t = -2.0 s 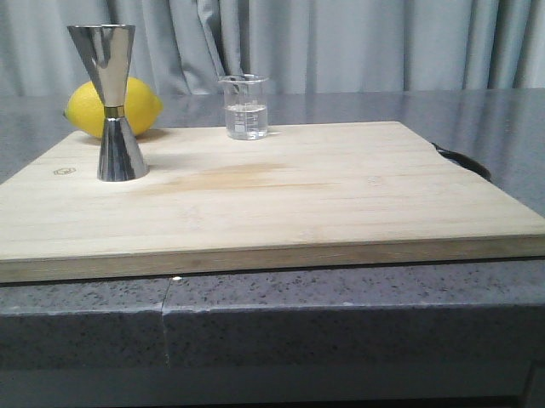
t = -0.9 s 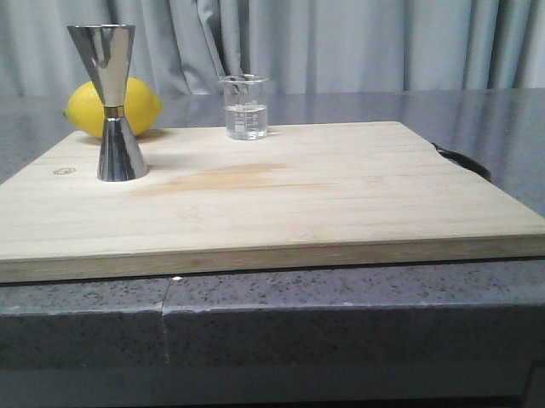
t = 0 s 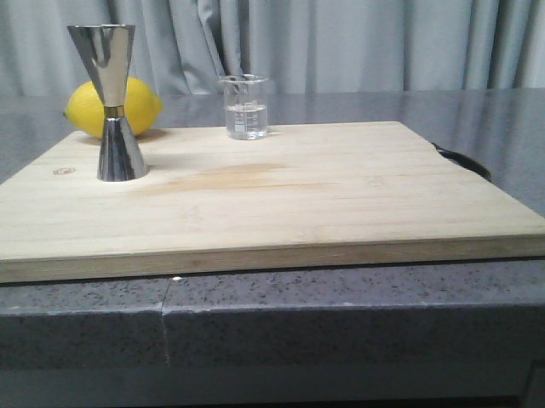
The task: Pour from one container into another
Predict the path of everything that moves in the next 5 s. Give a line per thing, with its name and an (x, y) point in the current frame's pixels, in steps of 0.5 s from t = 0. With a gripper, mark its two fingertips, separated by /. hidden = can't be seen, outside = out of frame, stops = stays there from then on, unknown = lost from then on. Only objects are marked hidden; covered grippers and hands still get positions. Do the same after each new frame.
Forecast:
robot's left gripper: outside outside outside outside outside outside (56, 149)/(86, 154) outside outside outside outside
robot's right gripper: outside outside outside outside outside (458, 14)/(502, 16) (445, 28)/(488, 29) stops

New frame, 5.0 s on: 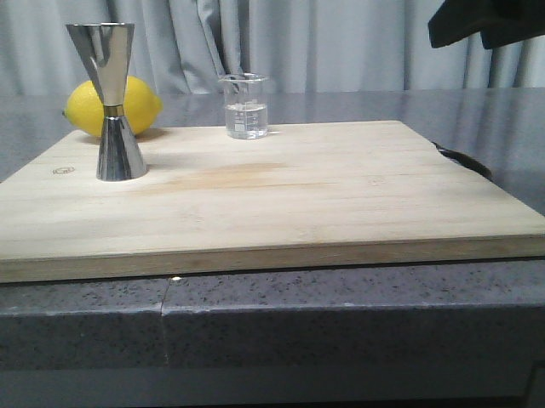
steel jigger: (112, 99) (112, 99) (112, 99) (112, 99) (112, 99) (112, 99) (113, 97) (117, 95) (121, 85) (128, 54) (127, 43)
robot's left gripper: outside (8, 109)/(34, 117) (63, 104)/(87, 113) (68, 109)/(90, 115) (96, 112)/(114, 115) (117, 115)/(133, 118) (125, 132)/(137, 134) (128, 131)/(137, 132) (138, 116)/(144, 115) (149, 71)/(152, 70) (147, 65)/(150, 65)
robot's right gripper: (445, 31)/(488, 31) (445, 33)/(488, 33) (444, 34)/(487, 35) (444, 35)/(487, 35) (445, 29)/(488, 30) (445, 29)/(488, 29) (445, 29)/(488, 29) (445, 30)/(488, 31) (377, 47)/(418, 43) (306, 83)/(345, 75) (258, 105)/(310, 92)

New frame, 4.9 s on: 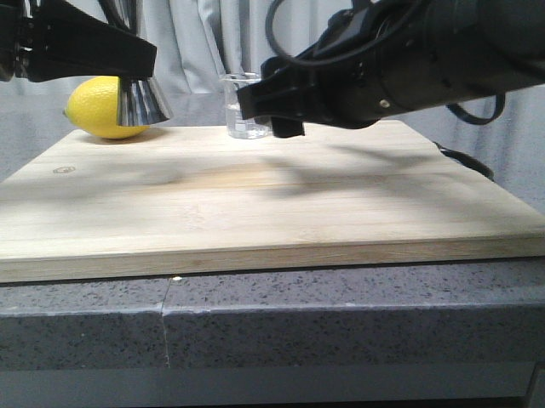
steel jigger: (128, 42) (126, 47) (126, 47) (126, 48) (126, 48) (126, 48) (126, 48) (126, 50) (127, 52) (127, 54) (126, 60)
small glass beaker: (246, 106) (246, 106) (246, 106) (246, 106) (246, 106) (245, 106) (242, 106) (240, 76) (238, 38) (236, 1) hidden
robot's left gripper: (147, 62)/(150, 62) (147, 68)/(149, 67) (147, 68)/(149, 68) (146, 67)/(149, 67) (146, 67)/(149, 67) (146, 67)/(149, 67) (146, 68)/(149, 68) (146, 68)/(149, 68) (146, 68)/(149, 68) (146, 76)/(148, 77) (146, 82)/(147, 82)
robot's right gripper: (263, 107)/(314, 94) (235, 92)/(286, 83) (226, 96)/(276, 87) (224, 120)/(273, 109) (211, 102)/(259, 93) (219, 102)/(266, 94) (210, 102)/(255, 94) (215, 110)/(248, 104) (211, 74)/(245, 66) outside outside

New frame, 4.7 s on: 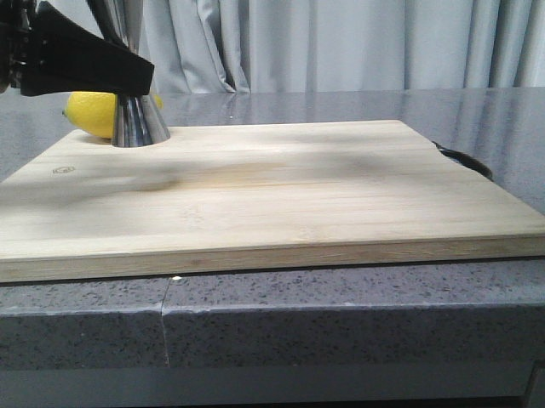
steel jigger: (126, 57) (126, 62) (125, 66) (125, 67) (125, 67) (125, 68) (124, 70) (123, 71) (122, 73) (122, 74) (129, 78)
robot's left gripper: (145, 79)/(147, 80) (146, 84)/(146, 85) (145, 88)/(146, 89) (145, 88)/(145, 89) (145, 88)/(145, 89) (145, 89)/(145, 90) (144, 94)/(144, 95) (144, 95)/(144, 96) (144, 96)/(143, 96) (144, 100)/(144, 101) (150, 102)/(149, 104)

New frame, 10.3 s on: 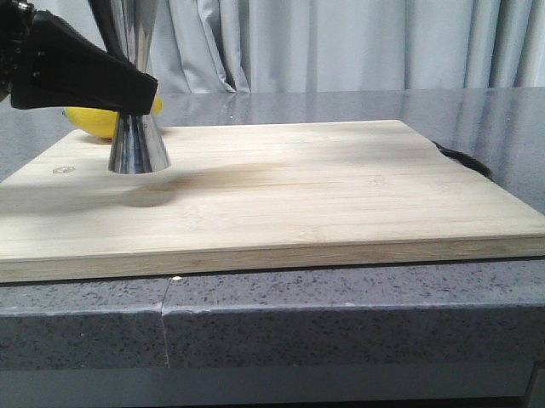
steel jigger: (130, 72) (130, 75) (129, 76) (129, 76) (129, 76) (129, 76) (129, 76) (129, 76) (132, 55) (139, 52) (150, 69)
small glass beaker: hidden (322, 25) (318, 89) (314, 100) (312, 109) stops
robot's left gripper: (151, 96)/(150, 97) (150, 99)/(149, 100) (150, 99)/(149, 101) (149, 100)/(149, 102) (149, 101)/(149, 102) (149, 101)/(149, 102) (149, 101)/(149, 102) (149, 101)/(149, 102) (150, 91)/(150, 92) (159, 46)/(161, 47) (168, 91)/(171, 93)
robot's right gripper: outside (304, 37)/(336, 32) (295, 98)/(325, 92) (293, 107)/(323, 101) (288, 117)/(317, 111) (288, 120)/(318, 114) (288, 131)/(325, 122) (297, 69)/(346, 60) outside outside outside

